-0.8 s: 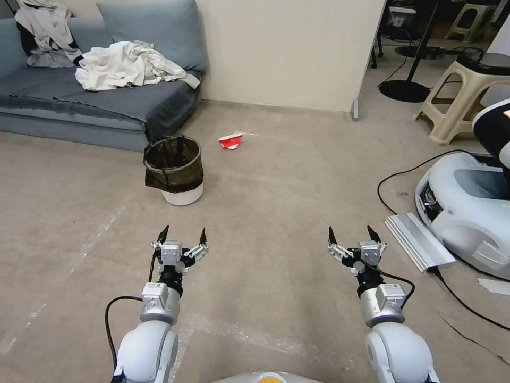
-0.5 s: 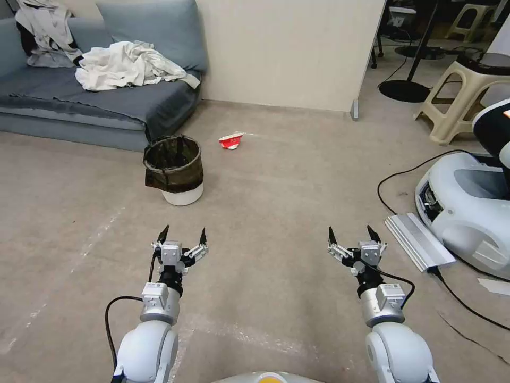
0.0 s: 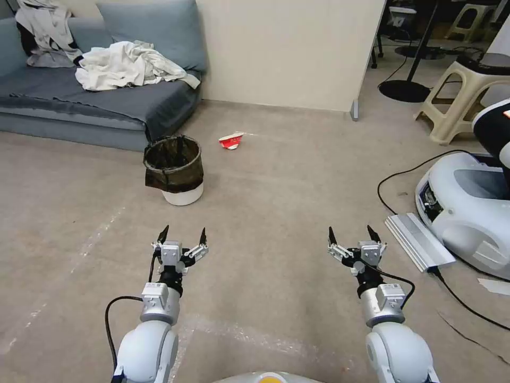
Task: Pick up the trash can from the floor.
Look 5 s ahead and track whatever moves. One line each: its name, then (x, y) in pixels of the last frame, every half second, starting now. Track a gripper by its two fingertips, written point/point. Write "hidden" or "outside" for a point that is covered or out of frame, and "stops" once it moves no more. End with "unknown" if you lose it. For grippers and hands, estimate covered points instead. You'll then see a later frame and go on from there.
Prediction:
white trash can with black liner: (175, 170) (175, 170) (184, 168) (194, 166) (203, 164) (221, 162) (234, 161) (238, 163) (236, 173) (234, 190) (232, 210)
robot's left gripper: (169, 226)/(206, 228) (148, 217)/(188, 215) (136, 215)/(179, 212) (135, 217)/(178, 215) (133, 220)/(176, 217) (132, 220)/(176, 217) (126, 220)/(171, 216) stops
robot's right gripper: (368, 224)/(330, 225) (388, 217)/(346, 216) (413, 208)/(366, 204) (410, 208)/(364, 204) (406, 207)/(361, 203) (405, 206)/(360, 203) (402, 203)/(357, 201) (396, 204)/(352, 204) (394, 204)/(351, 203) (390, 205)/(347, 204) (389, 205)/(346, 204)

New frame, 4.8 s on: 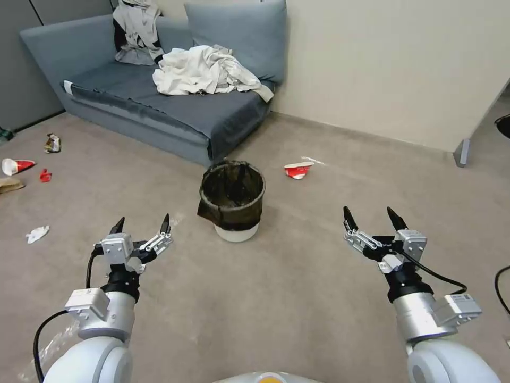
white trash can with black liner: (233, 200) (231, 225) (228, 247) (227, 251) (227, 251) (227, 251) (227, 251) (227, 250) (224, 249) (220, 248) (216, 246)
robot's left gripper: (125, 218)/(169, 214) (124, 218)/(169, 214) (123, 219)/(168, 215) (128, 221)/(171, 216) (156, 231)/(191, 225) (177, 229)/(207, 225) (178, 236)/(207, 232) (176, 241)/(204, 237) (181, 243)/(198, 240) (187, 237)/(188, 236) (184, 228)/(186, 227)
robot's right gripper: (389, 205)/(346, 205) (389, 205)/(346, 204) (389, 203)/(346, 203) (388, 201)/(344, 202) (391, 199)/(346, 200) (398, 200)/(352, 201) stops

